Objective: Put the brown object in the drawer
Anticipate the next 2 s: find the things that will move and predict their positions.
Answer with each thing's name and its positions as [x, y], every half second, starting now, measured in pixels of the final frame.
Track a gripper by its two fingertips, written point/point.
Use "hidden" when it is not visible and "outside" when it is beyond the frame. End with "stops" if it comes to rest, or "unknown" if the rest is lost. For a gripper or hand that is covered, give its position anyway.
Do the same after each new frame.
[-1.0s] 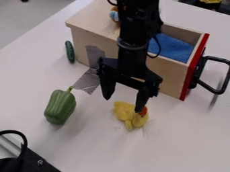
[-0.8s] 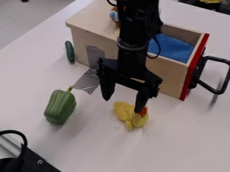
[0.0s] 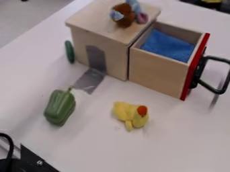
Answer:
brown and blue plush toy: [128, 13] [127, 12] [127, 11] [140, 24] [154, 36]
black robot gripper: outside [107, 18]/[133, 25] [114, 19]/[130, 24] [127, 30]/[145, 35] [141, 41]/[159, 46]

